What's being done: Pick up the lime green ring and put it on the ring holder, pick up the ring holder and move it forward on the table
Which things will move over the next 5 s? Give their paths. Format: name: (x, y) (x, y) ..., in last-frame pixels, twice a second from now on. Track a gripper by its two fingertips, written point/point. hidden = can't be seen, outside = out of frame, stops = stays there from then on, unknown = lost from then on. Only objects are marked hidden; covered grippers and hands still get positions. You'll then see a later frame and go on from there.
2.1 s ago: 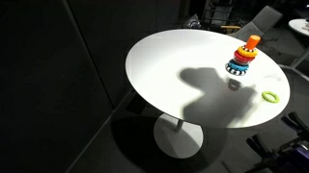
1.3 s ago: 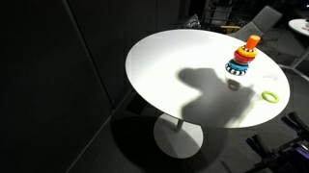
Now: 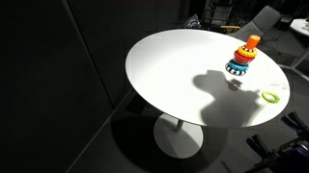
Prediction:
gripper: (302, 19)/(283, 31) (288, 36)/(270, 46) (282, 47)/(263, 55) (280, 50)/(262, 59) (281, 51)/(262, 59) (280, 53)/(262, 60) (281, 59)/(263, 65) (282, 70)/(265, 75) (282, 82)/(265, 86) (283, 89)/(265, 93) (280, 93)/(263, 97)

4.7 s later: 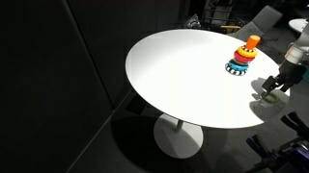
lime green ring: (270, 97) (271, 98) (271, 98) (271, 98) (270, 90) (271, 74) (271, 56) (267, 44) (263, 38) (260, 39) (258, 39)
gripper: (282, 92)/(264, 95) (278, 94)/(262, 98) (277, 94)/(261, 98) (275, 95)/(262, 98) (274, 90)/(261, 93) (275, 72)/(262, 75) (277, 53)/(263, 56) (272, 42)/(258, 43) (269, 37)/(254, 38) (266, 35)/(251, 35) (264, 37)/(249, 37)

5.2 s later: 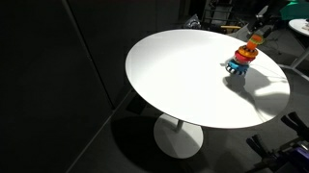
lime green ring: (257, 39) (254, 44) (250, 48) (250, 48) (251, 49) (257, 53) (262, 57) (268, 61) (273, 64) (278, 67) (279, 67)
ring holder with orange post: (244, 57) (244, 57) (243, 57) (244, 57) (246, 58) (251, 63) (256, 67) (261, 72) (265, 74) (269, 77) (269, 77)
gripper: (263, 38)/(248, 38) (261, 43)/(246, 43) (265, 43)/(245, 44) (261, 45)/(246, 46) (257, 46)/(248, 47) (260, 50)/(251, 51) (267, 55)/(259, 57) (277, 58)/(269, 61) (282, 62)/(274, 66) (287, 62)/(275, 67) (299, 54)/(283, 61)

